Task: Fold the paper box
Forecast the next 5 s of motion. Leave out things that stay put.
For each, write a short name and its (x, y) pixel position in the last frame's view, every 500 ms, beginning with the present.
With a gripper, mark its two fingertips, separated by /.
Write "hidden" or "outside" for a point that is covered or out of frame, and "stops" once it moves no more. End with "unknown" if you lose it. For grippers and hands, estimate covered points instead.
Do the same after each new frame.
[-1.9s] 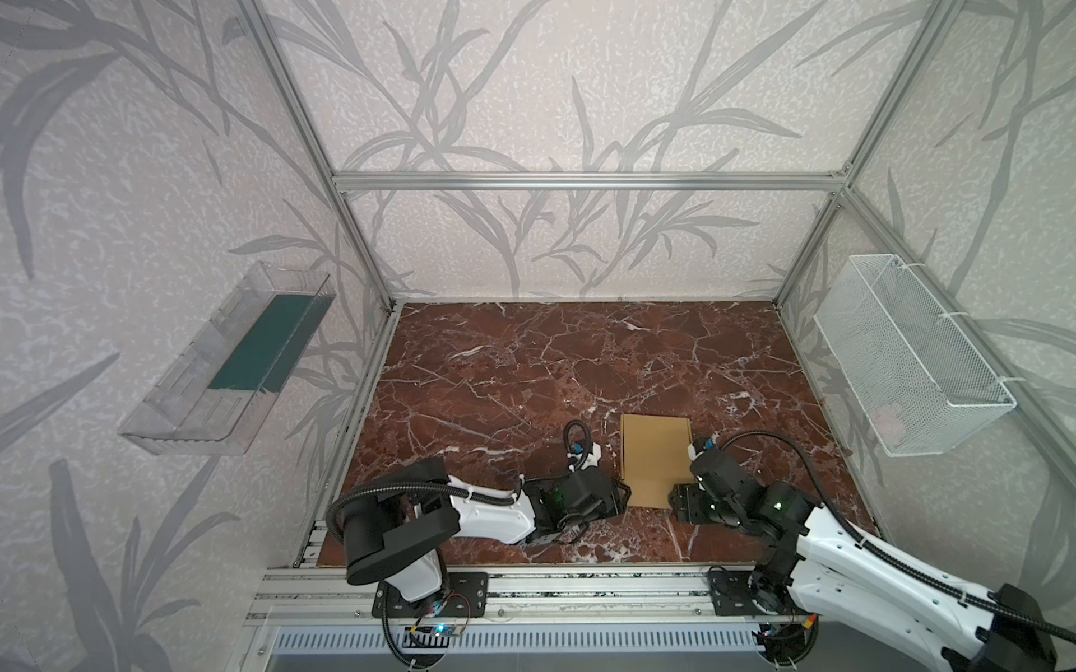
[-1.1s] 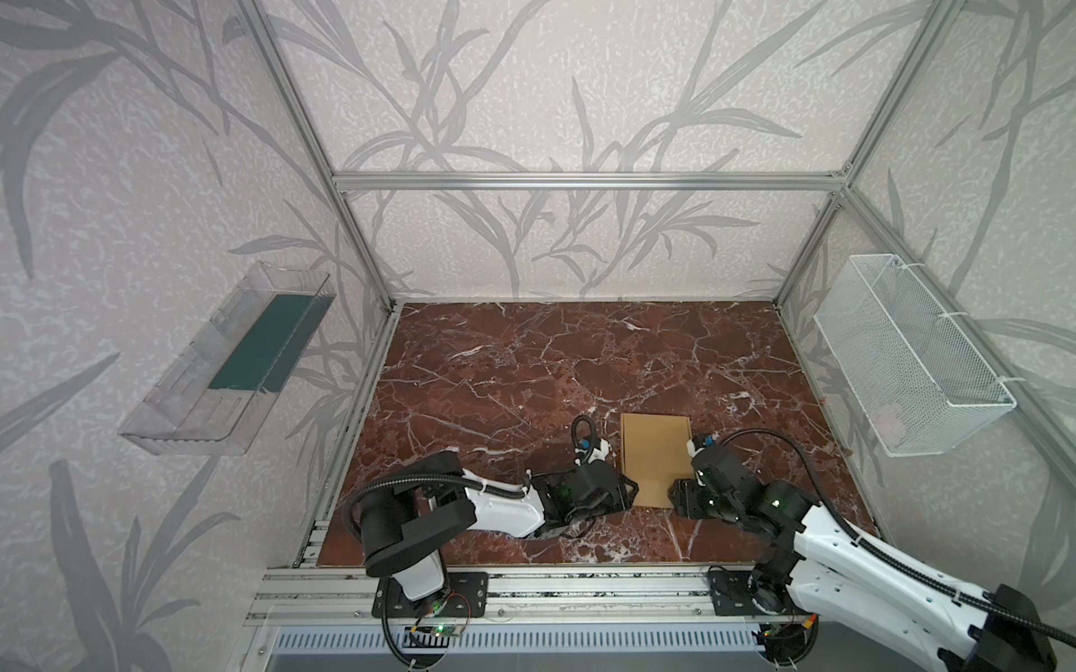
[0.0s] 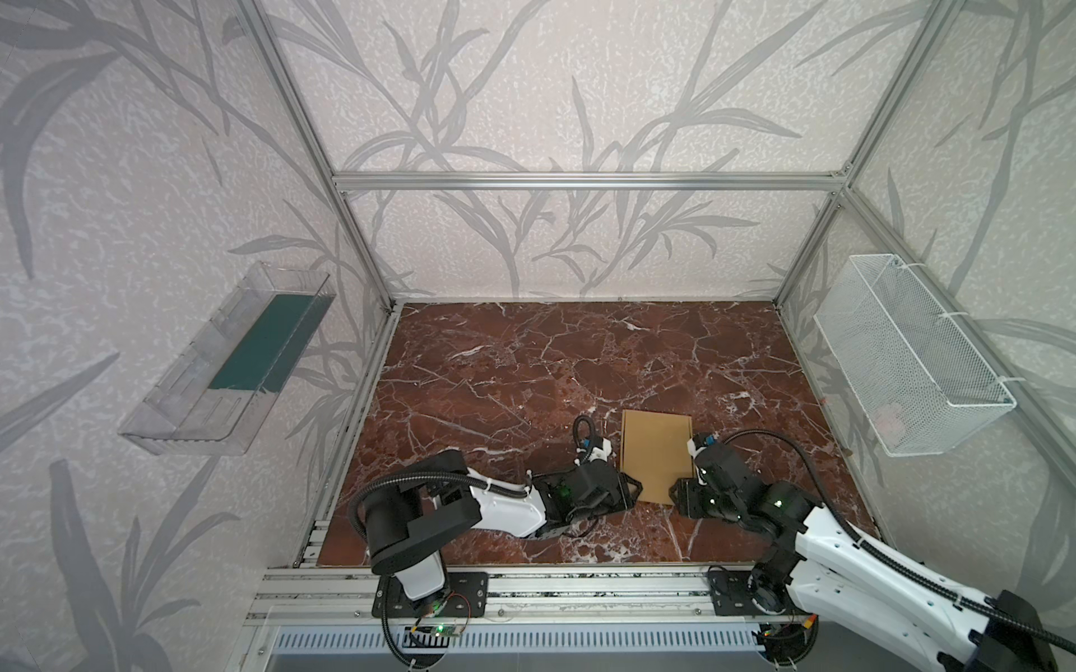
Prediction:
robot's left gripper: (628, 491)/(641, 487) (624, 493)/(638, 490) (615, 494)/(630, 492) (614, 492)/(629, 489) (617, 491)/(632, 489) (603, 486)/(621, 485) (599, 473)/(617, 472) (612, 473)/(628, 472) (611, 472)/(627, 471) (616, 467)/(632, 467) (620, 468)/(636, 468)

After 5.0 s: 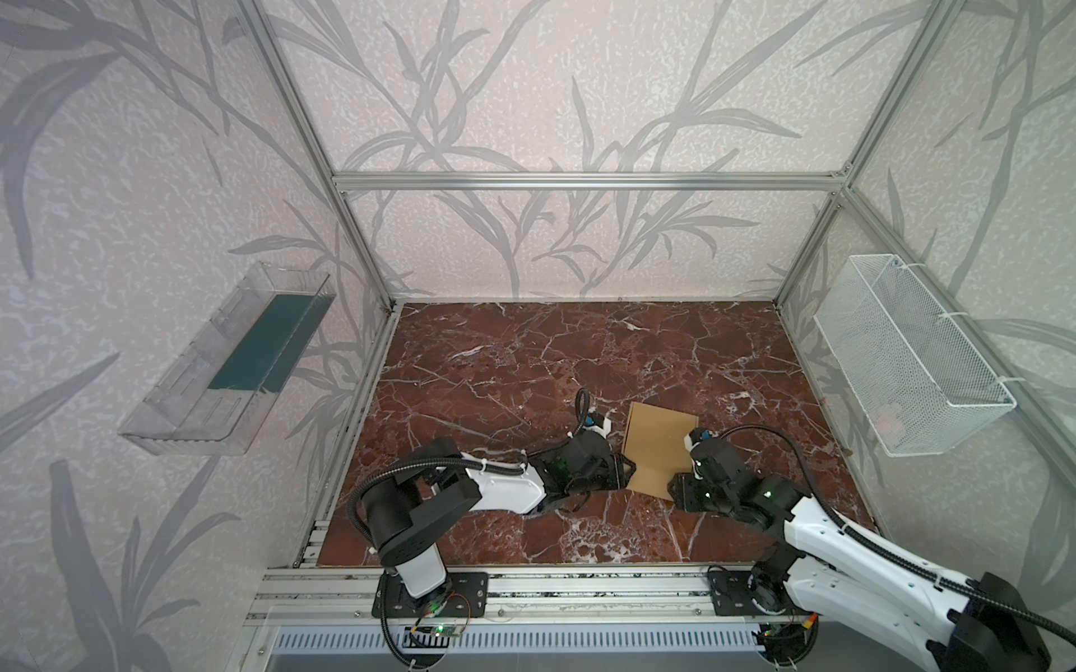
brown paper box: (661, 452) (658, 451) (657, 450) (652, 450) (646, 445) (640, 444) stops
robot's left gripper: (620, 468)/(636, 468) (619, 471)/(633, 470) (620, 471)/(633, 470) (620, 478)/(633, 477) (616, 473)/(630, 472) (610, 479)/(623, 477) stops
robot's right gripper: (667, 488)/(689, 488) (669, 488)/(689, 487) (670, 487)/(689, 487) (669, 485)/(687, 484) (665, 477)/(683, 476) (662, 468)/(679, 468) stops

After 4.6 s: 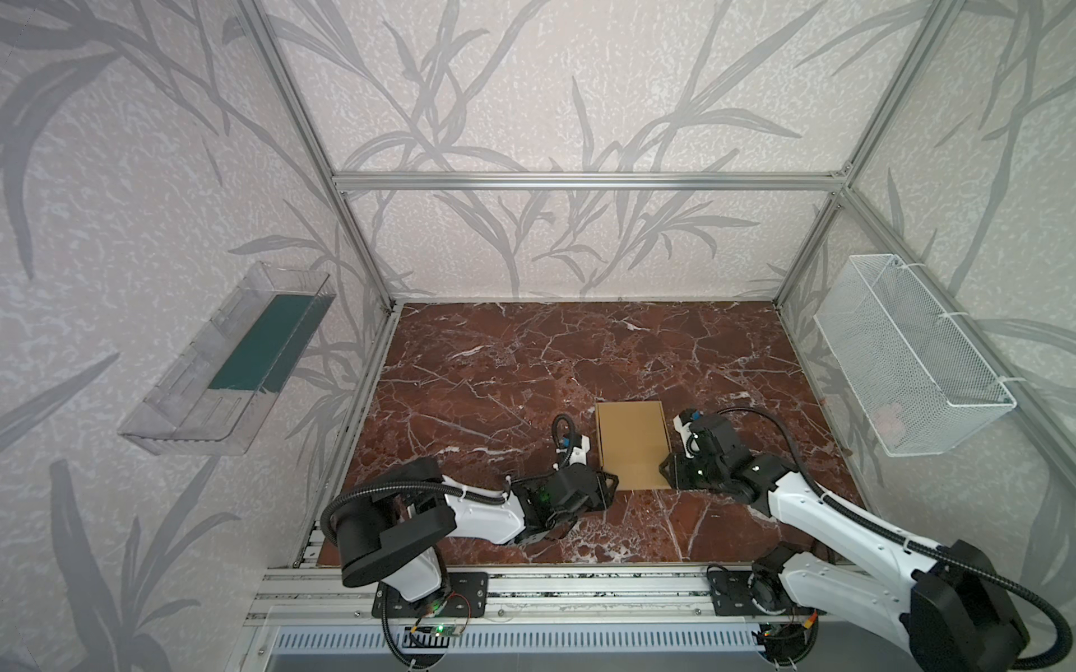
robot's left gripper: (603, 481)/(617, 479) (602, 481)/(616, 479) (602, 480)/(615, 479) (601, 481)/(615, 479) (600, 478)/(613, 478) (598, 481)/(612, 481) (598, 479)/(612, 480) (596, 477)/(610, 478) (593, 476)/(608, 478) (584, 472)/(601, 474) (569, 431)/(590, 432)

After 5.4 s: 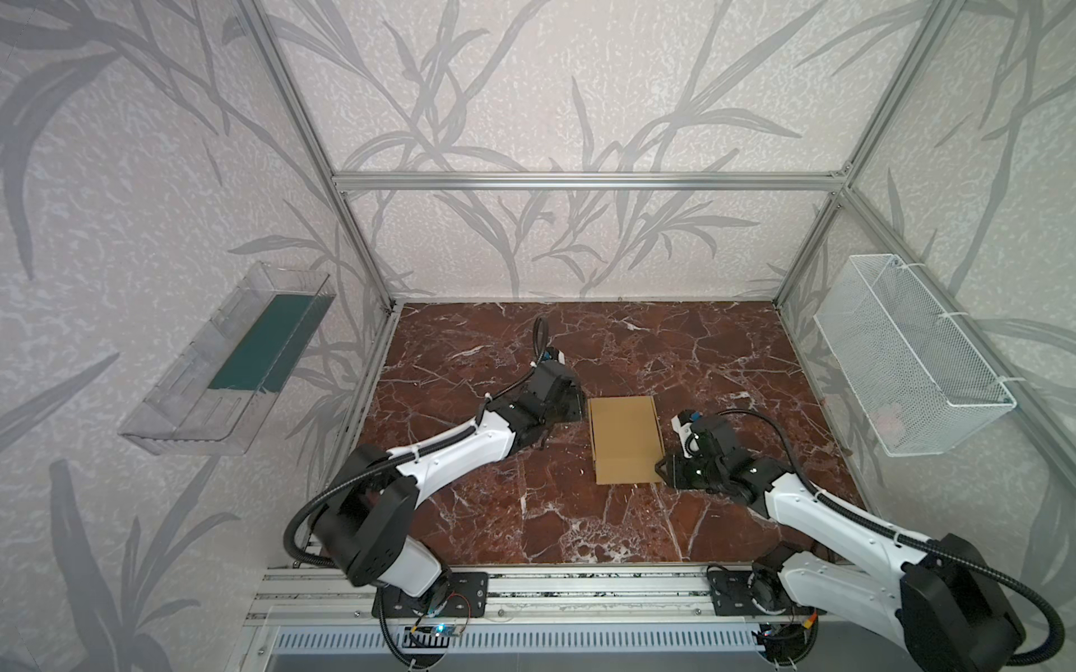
robot's left gripper: (564, 398)/(585, 396) (582, 374)/(600, 373) (581, 386)/(600, 386) (582, 392)/(600, 392) (580, 399)/(598, 398) stops

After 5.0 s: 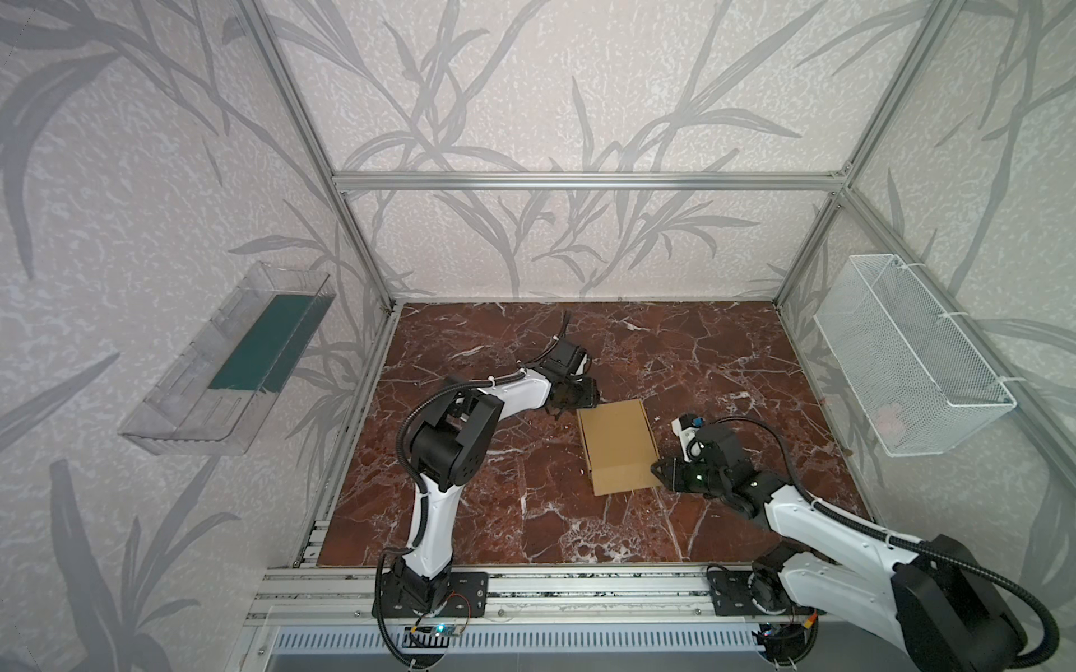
robot's right gripper: (651, 468)/(658, 468) (650, 466)/(658, 467) (651, 460)/(661, 460) (661, 474)/(676, 475) (652, 477)/(671, 479) (646, 480)/(664, 481) (644, 475)/(661, 475) (641, 473)/(657, 475) (641, 473)/(655, 476) (644, 475)/(660, 479) (641, 491)/(661, 492)

